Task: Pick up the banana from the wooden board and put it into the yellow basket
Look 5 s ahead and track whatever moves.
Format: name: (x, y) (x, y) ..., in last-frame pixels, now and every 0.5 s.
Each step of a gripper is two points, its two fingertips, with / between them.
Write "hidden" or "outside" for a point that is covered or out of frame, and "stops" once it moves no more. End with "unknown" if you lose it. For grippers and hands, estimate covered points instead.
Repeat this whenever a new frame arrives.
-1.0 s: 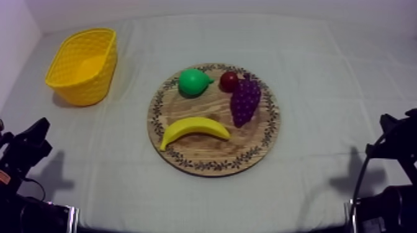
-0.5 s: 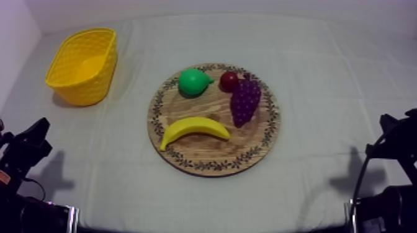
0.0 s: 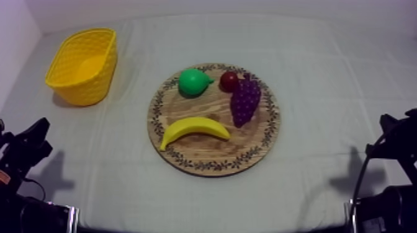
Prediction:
robot's left gripper: (48, 122)/(48, 122) (48, 123)/(48, 123) (44, 87)/(44, 87) (89, 24)/(89, 24) (161, 55)/(162, 55) (168, 105)/(168, 106) (167, 95)/(180, 124) (172, 107)/(186, 133) (184, 106)/(196, 129) (186, 111)/(196, 132) (189, 119)/(196, 134)

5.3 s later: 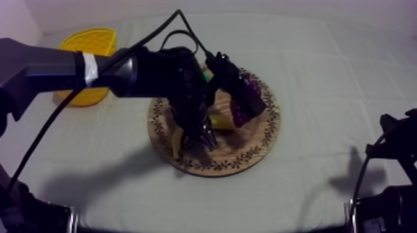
yellow banana: (200, 129) (164, 51) (115, 14) (83, 32) (78, 58) (83, 64) (88, 71) (87, 73) stops
robot's left gripper: (190, 121)/(198, 132) (164, 60)/(174, 71) (100, 7)/(111, 12) (73, 36)/(83, 38) (77, 62)/(87, 62) (80, 69)/(91, 68) (76, 61)/(91, 64) (89, 59)/(90, 59) (66, 97)/(66, 97) (47, 132)/(47, 132) (41, 128)/(41, 128)

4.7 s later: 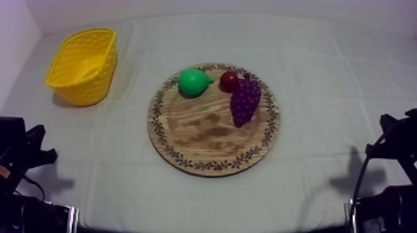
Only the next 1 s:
robot's left gripper: (44, 130)/(44, 130) (40, 123)/(40, 123) (39, 122)/(39, 122)

